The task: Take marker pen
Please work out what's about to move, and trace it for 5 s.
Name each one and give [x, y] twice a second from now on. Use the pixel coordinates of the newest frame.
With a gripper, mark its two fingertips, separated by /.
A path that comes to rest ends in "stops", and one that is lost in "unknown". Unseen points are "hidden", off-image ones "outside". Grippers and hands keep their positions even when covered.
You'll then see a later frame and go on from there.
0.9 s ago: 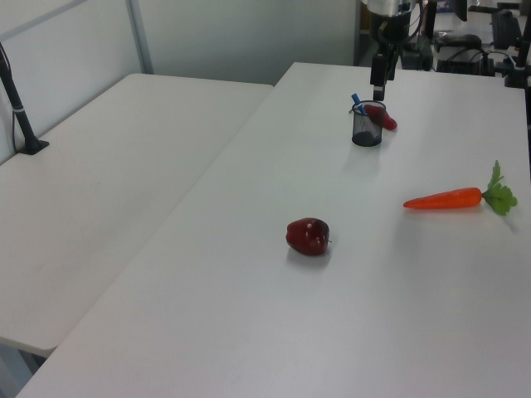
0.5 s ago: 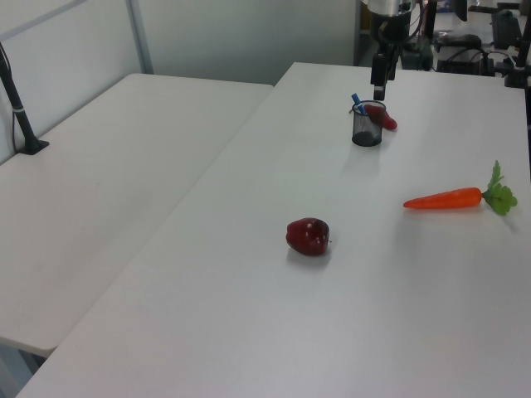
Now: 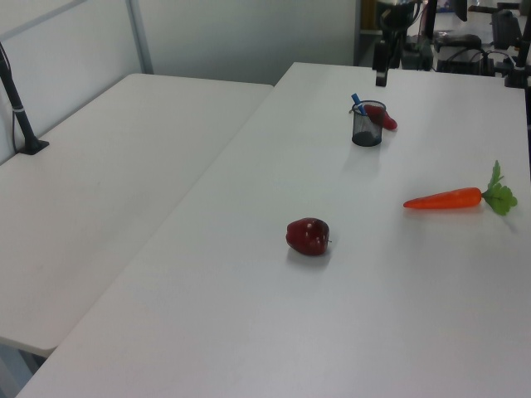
blue and white marker pen: [365, 119] [365, 119] [365, 119] [365, 119] [365, 119] [365, 119] [364, 116] [360, 88] [352, 76] [346, 95] [353, 131]
gripper: [394, 66]/[381, 83] [396, 49]/[379, 64] [381, 61]/[361, 73] [372, 76]/[353, 88] [361, 90]/[346, 101] [355, 98]/[348, 103] [352, 98]/[349, 100] [349, 69]/[345, 71] [348, 41]/[344, 43] [329, 71]/[326, 73] [333, 110]/[330, 113]

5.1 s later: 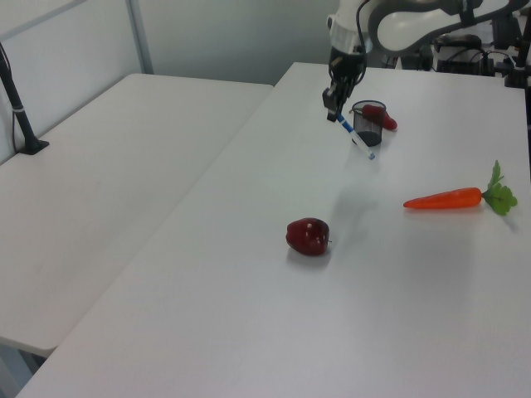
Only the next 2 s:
blue and white marker pen: [355, 137] [364, 171] [367, 190] [364, 195] [363, 197]
gripper: [335, 116]/[331, 119] [340, 154]/[337, 158] [342, 176]/[339, 180] [344, 170]/[336, 182] [347, 134]/[335, 154]

